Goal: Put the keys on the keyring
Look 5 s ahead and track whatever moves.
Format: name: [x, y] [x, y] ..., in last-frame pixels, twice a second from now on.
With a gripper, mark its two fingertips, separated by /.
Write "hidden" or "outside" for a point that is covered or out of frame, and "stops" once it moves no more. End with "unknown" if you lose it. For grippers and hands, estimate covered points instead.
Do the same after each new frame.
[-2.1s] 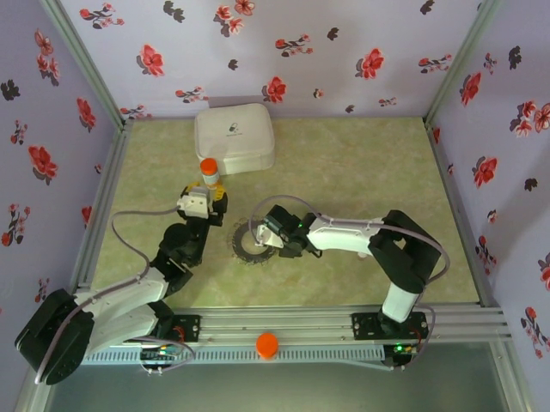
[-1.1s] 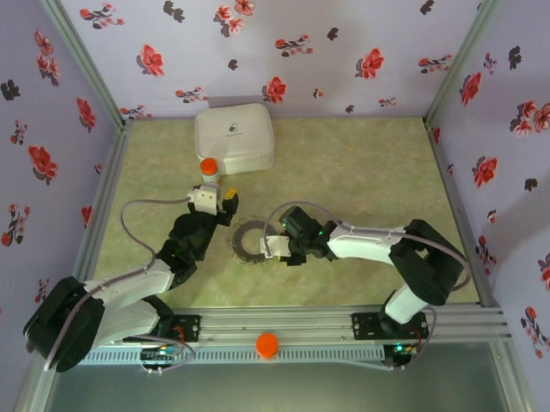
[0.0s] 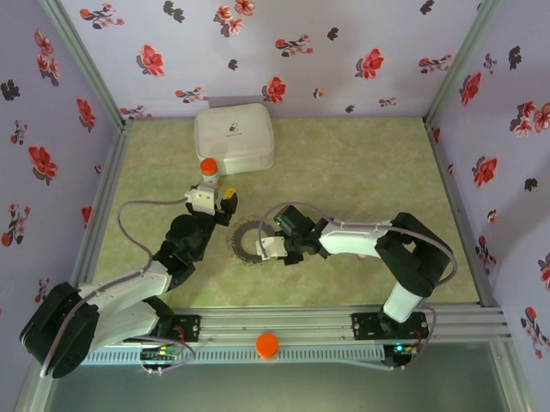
metal ring disc with small keyrings: [253, 241] [251, 237] [261, 236] [274, 242] [282, 246] [275, 246] [273, 245] [275, 247] stops
robot's left gripper: [213, 182]/[232, 186] [213, 182]/[232, 188] [234, 198]/[247, 210] [267, 227]/[271, 238] [275, 231]/[277, 238] [276, 236]/[277, 239] [273, 235]/[273, 236] [271, 238]/[272, 238] [272, 238]/[272, 239] [273, 240]/[273, 241] [268, 231]/[271, 243]
robot's right gripper: [278, 253]/[277, 249] [275, 247]/[275, 246] [274, 228]/[274, 228] [277, 229]/[277, 228] [281, 234]/[281, 234] [279, 238]/[279, 237] [282, 236]/[282, 229] [280, 238]/[280, 230] [279, 243]/[280, 238] [278, 243]/[278, 239] [276, 242]/[276, 241]

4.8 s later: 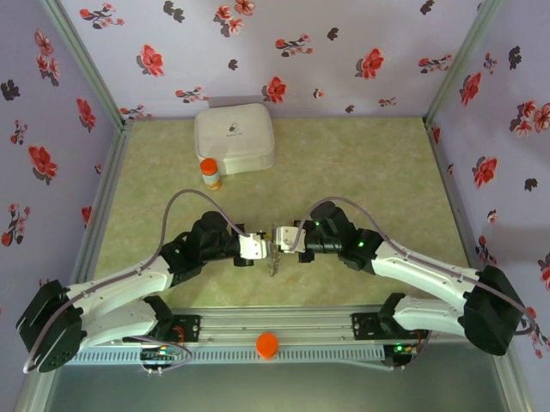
robot's left gripper: [273, 241]/[273, 241] [258, 226]/[263, 239] [267, 235]/[269, 242] [271, 237]/[271, 242] [272, 237]/[272, 238] [271, 242]/[271, 242] [271, 240]/[271, 243] [273, 239]/[274, 243] [275, 239]/[275, 240] [277, 233]/[277, 233] [271, 227]/[271, 228]
robot's right gripper: [278, 242]/[278, 241] [275, 238]/[275, 237] [273, 240]/[273, 239] [273, 240]/[273, 239] [274, 241]/[275, 234] [276, 242]/[277, 237] [275, 242]/[275, 241] [276, 242]/[276, 242] [279, 243]/[282, 229] [301, 219]/[313, 211] [297, 218]/[309, 215]

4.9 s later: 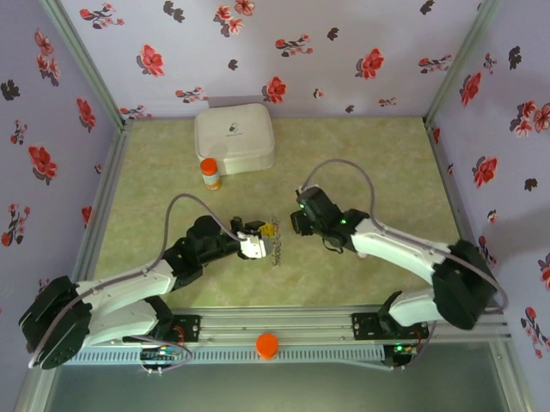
small key with orange head: hidden [297, 227] hidden [294, 226] [294, 226] [294, 225] [291, 222] [288, 225] [286, 232] [285, 236] hidden
robot's left gripper: [274, 228]/[274, 228] [266, 232]/[266, 233] [266, 233]/[266, 233] [267, 235]/[267, 236] [267, 236]/[267, 237] [268, 237]/[268, 238] [268, 237]/[268, 238] [269, 238]/[269, 238] [271, 238]/[271, 238] [274, 238]/[274, 238] [278, 239]/[278, 240]
robot's right gripper: [298, 217]/[311, 213] [303, 222]/[316, 222] [298, 225]/[311, 223] [298, 228]/[302, 227] [300, 231]/[303, 230] [300, 228]/[302, 228] [298, 217]/[299, 217] [285, 222]/[286, 221] [287, 231]/[287, 230] [286, 234]/[286, 233] [285, 239]/[285, 238]

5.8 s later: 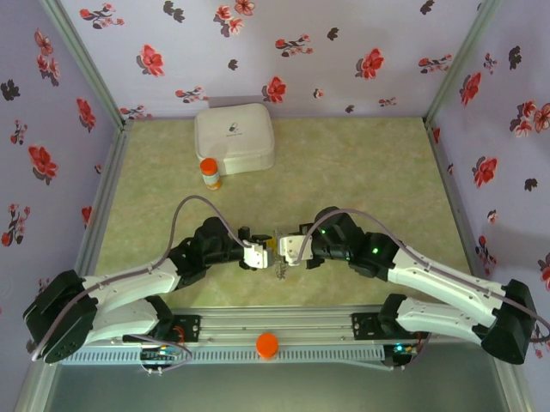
robot's right gripper: [287, 242]/[287, 241] [288, 245]/[288, 244] [286, 244]/[286, 243] [286, 244]/[286, 243] [285, 244]/[285, 243] [286, 244]/[286, 243] [287, 244]/[287, 243] [285, 242]/[285, 242] [284, 241]/[284, 241] [285, 237]/[286, 236] [287, 231]/[289, 227]

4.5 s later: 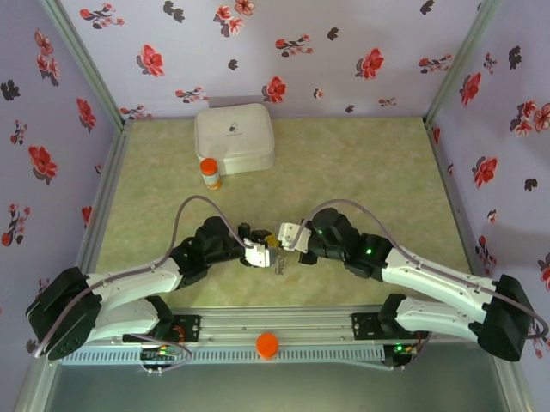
metal ring disc with small keyrings: [278, 249] [281, 248] [284, 246] [287, 243] [288, 241] [284, 242] [283, 241] [285, 239] [286, 240] [283, 241] [282, 244]
robot's left gripper: [279, 239]/[279, 239] [280, 235]/[280, 235] [288, 231]/[288, 231] [285, 225]/[285, 225] [285, 227]/[285, 227] [285, 226]/[285, 226] [284, 224]/[284, 225] [284, 226]/[284, 227] [285, 228]/[285, 229] [280, 221]/[283, 230] [280, 232]/[280, 233]
robot's right gripper: [285, 238]/[285, 237] [287, 231]/[289, 228] [296, 226]/[303, 215] [297, 233]/[300, 225] [295, 229]/[297, 223] [293, 229]/[293, 229] [295, 231]/[297, 225] [289, 230]/[291, 223] [287, 230]/[288, 225] [288, 231]/[288, 230] [286, 233]/[286, 232]

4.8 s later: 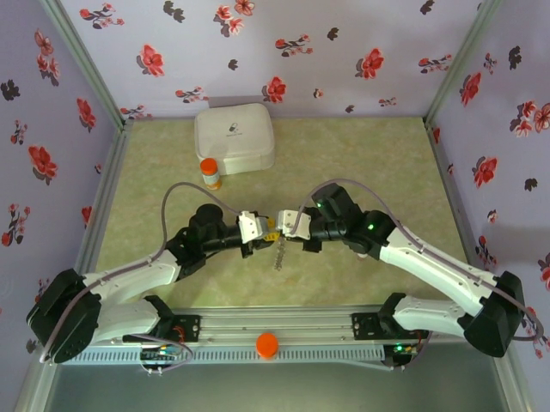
small key with orange head: hidden hidden [286, 232] [283, 231] [276, 226] [265, 217] [276, 222] [280, 224] [282, 229] stops
robot's right gripper: [285, 232]/[285, 231] [284, 233]/[284, 233] [292, 232]/[295, 220] [288, 234]/[289, 226] [287, 235]/[289, 223] [288, 229]/[288, 228] [290, 229]/[291, 228] [297, 228]/[299, 221] [289, 235]/[291, 226] [286, 232]/[286, 229] [285, 231]/[285, 230]

